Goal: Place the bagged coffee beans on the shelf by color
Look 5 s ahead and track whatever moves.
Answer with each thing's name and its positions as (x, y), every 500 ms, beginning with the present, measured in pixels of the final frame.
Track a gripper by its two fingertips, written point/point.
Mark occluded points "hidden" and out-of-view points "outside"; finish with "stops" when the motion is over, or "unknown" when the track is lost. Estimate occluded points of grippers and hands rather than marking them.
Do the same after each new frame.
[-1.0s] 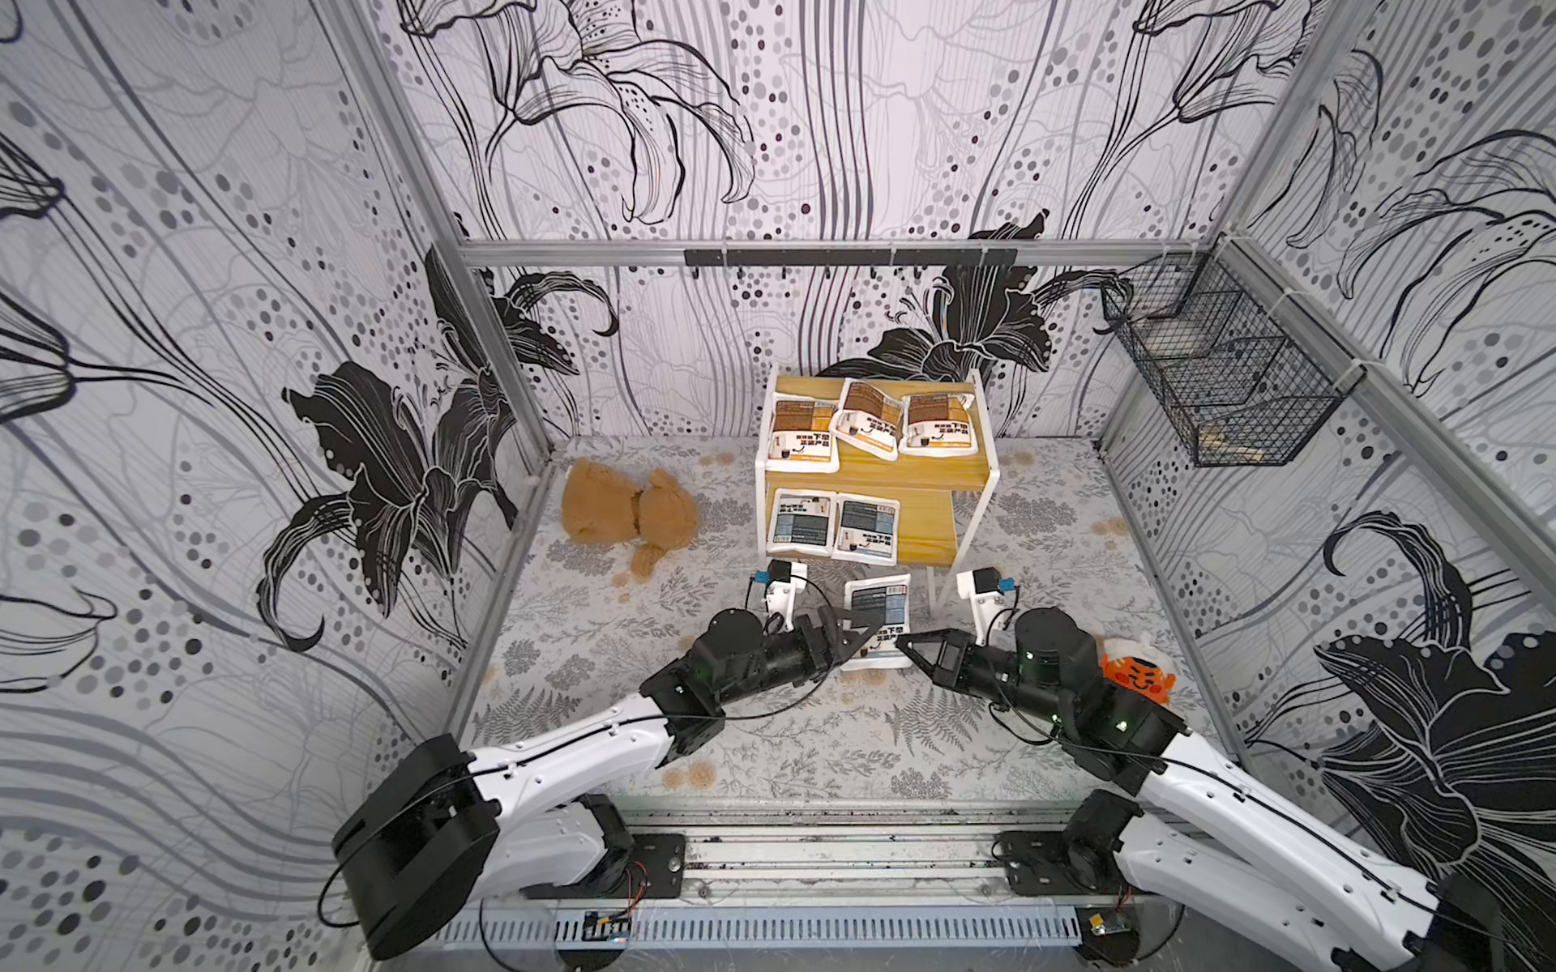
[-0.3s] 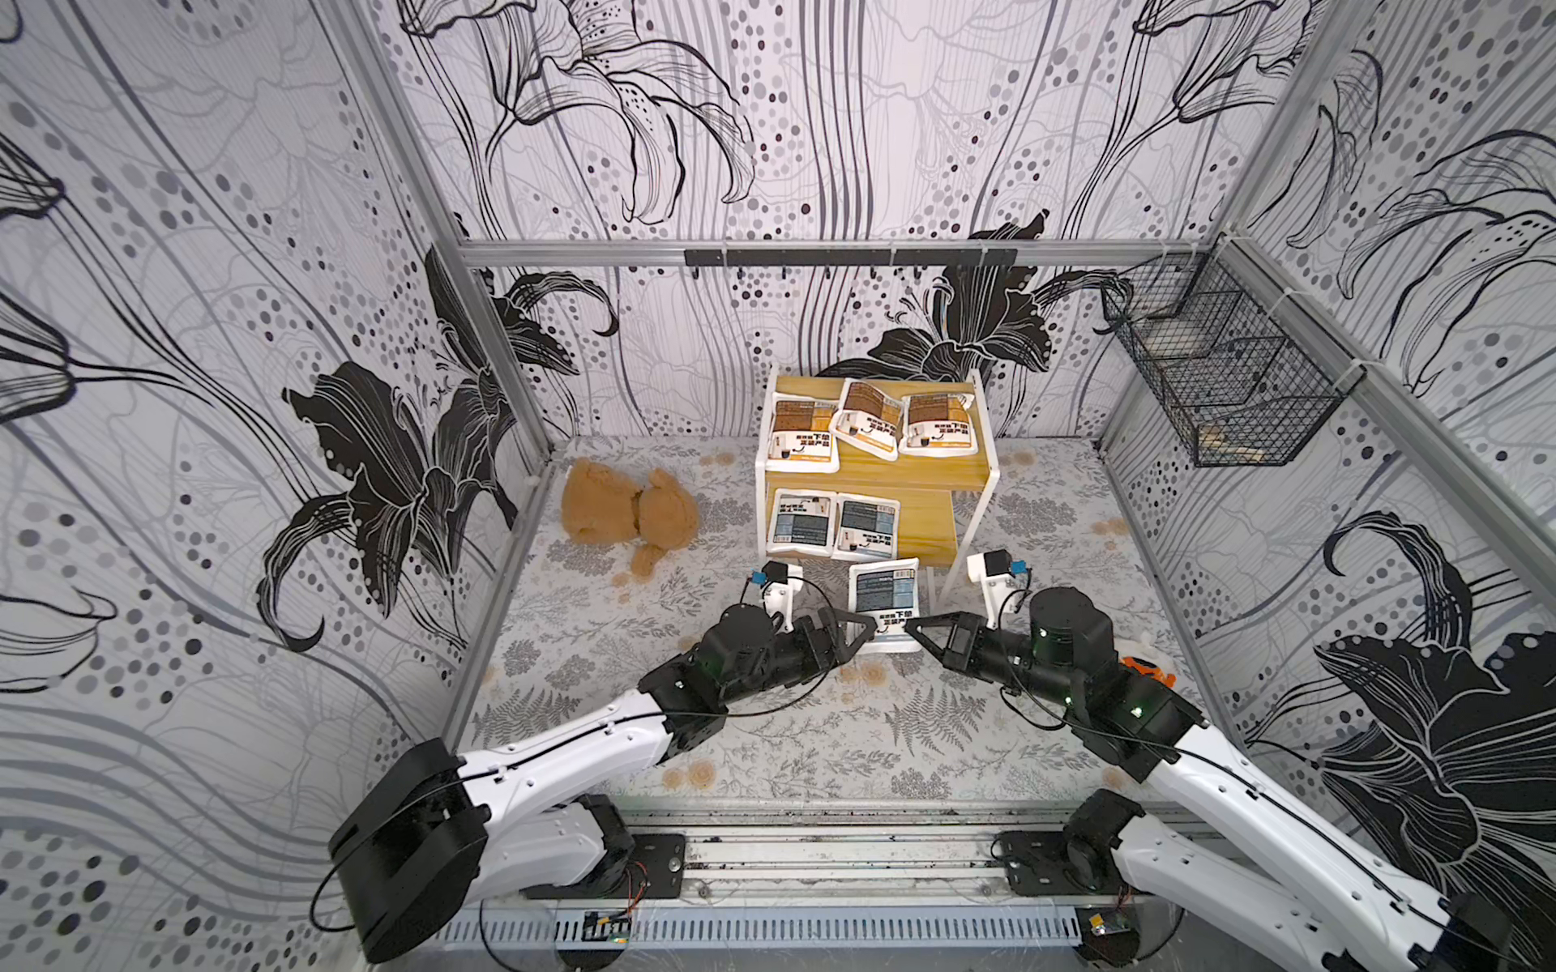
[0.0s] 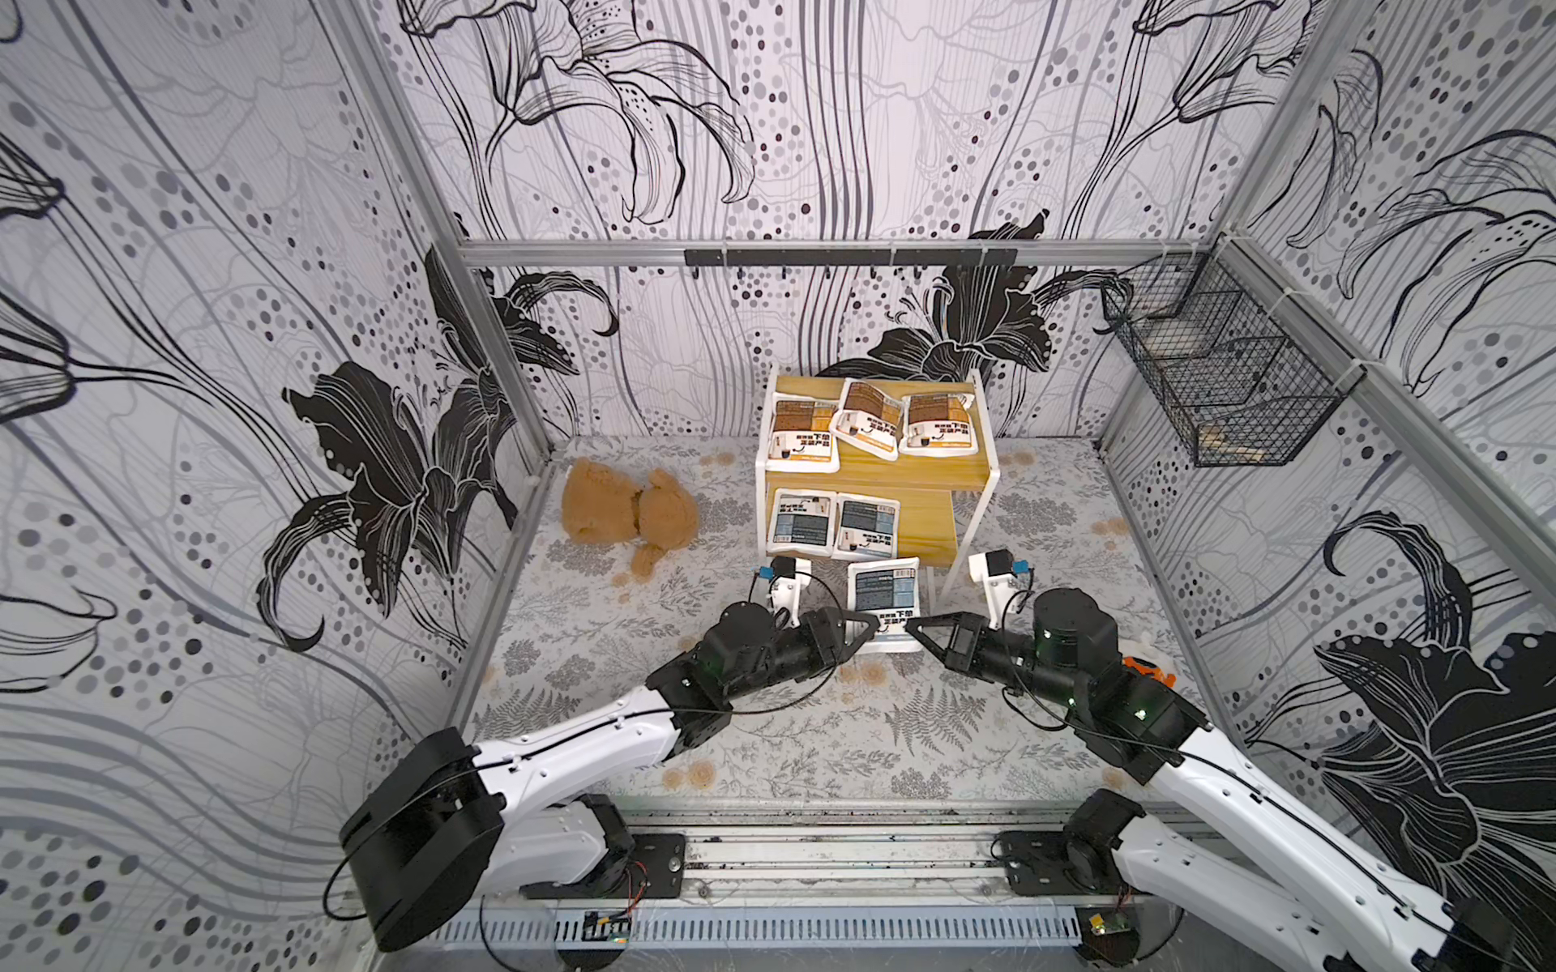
blue and white coffee bag: (885, 605) (896, 589) (916, 565) (919, 545) (915, 535) stops
robot's left gripper: (866, 630)/(878, 622) (880, 623)/(882, 622) (912, 574)/(914, 573) (902, 552)/(904, 552) (909, 548)/(911, 547) (904, 537)/(907, 537) (905, 527)/(907, 526) (895, 529)/(920, 521) (882, 527)/(918, 518) (873, 536)/(912, 530) (849, 562)/(884, 559)
robot's right gripper: (908, 626)/(909, 627) (907, 624)/(929, 634) (960, 584)/(998, 599) (972, 585)/(1014, 600) (973, 586)/(1015, 600) (969, 598)/(1010, 610) (969, 601)/(1010, 613) (968, 603)/(1008, 615) (966, 603)/(1005, 616) (961, 606)/(999, 619) (953, 609)/(992, 622)

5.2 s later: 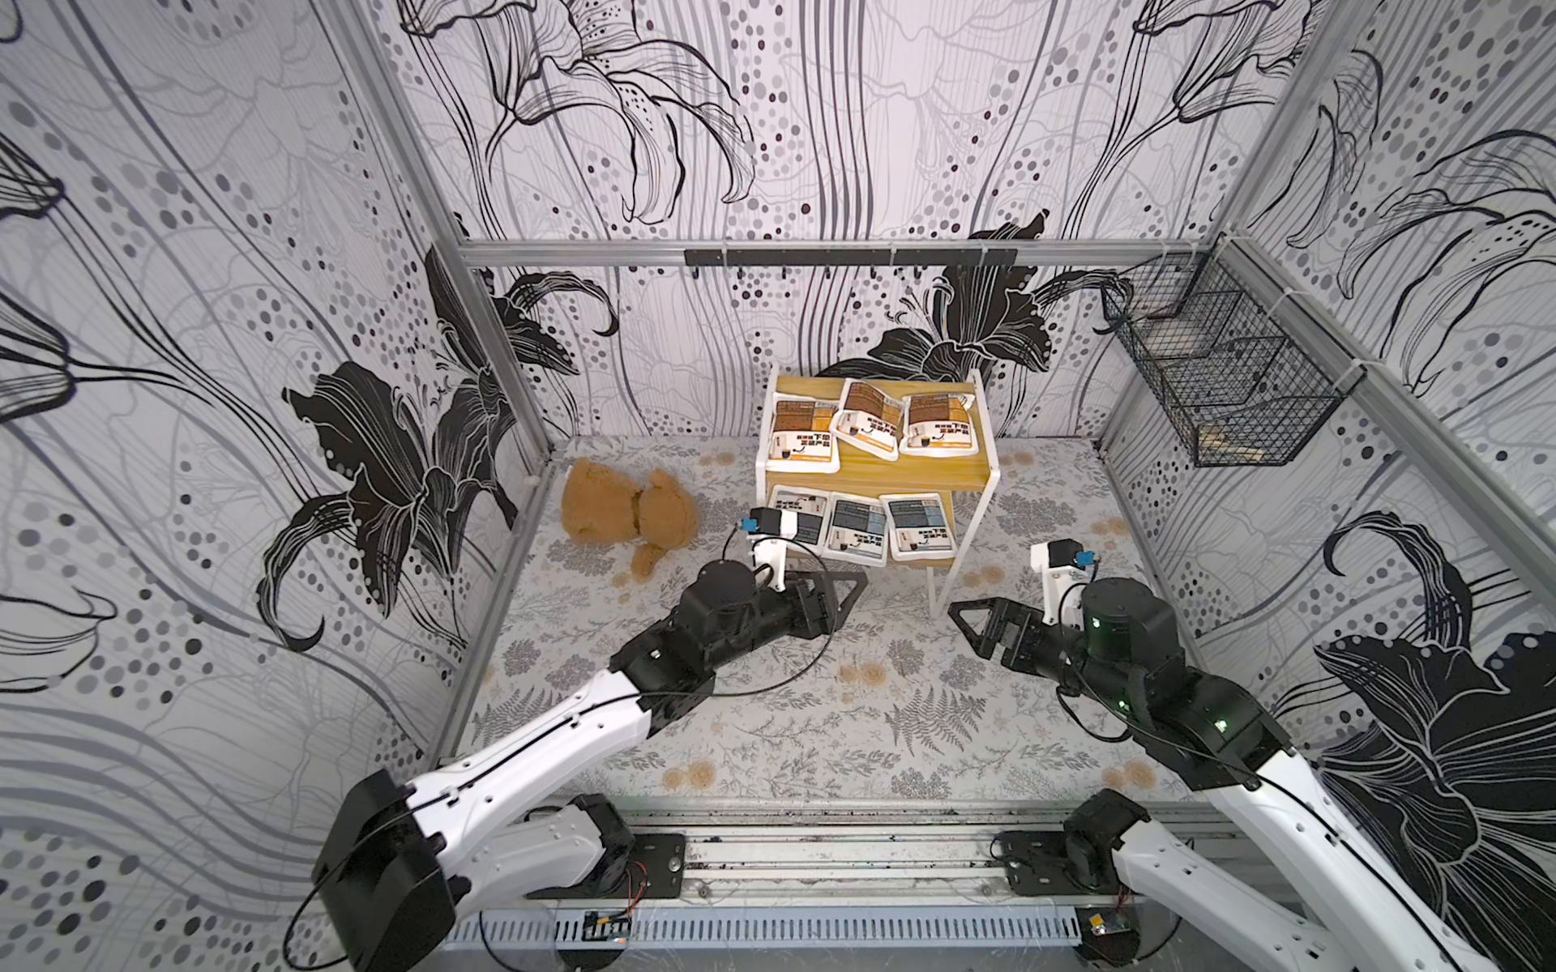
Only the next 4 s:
robot's left gripper: (828, 574)/(862, 575) (756, 599)/(807, 598) (698, 596)/(756, 586) (641, 581)/(705, 569) (603, 573)/(668, 559) (598, 581)/(656, 567) (611, 567)/(668, 561) stops
robot's right gripper: (949, 610)/(990, 622) (954, 598)/(1002, 610) (1006, 579)/(1055, 595) (1008, 576)/(1065, 580) stops

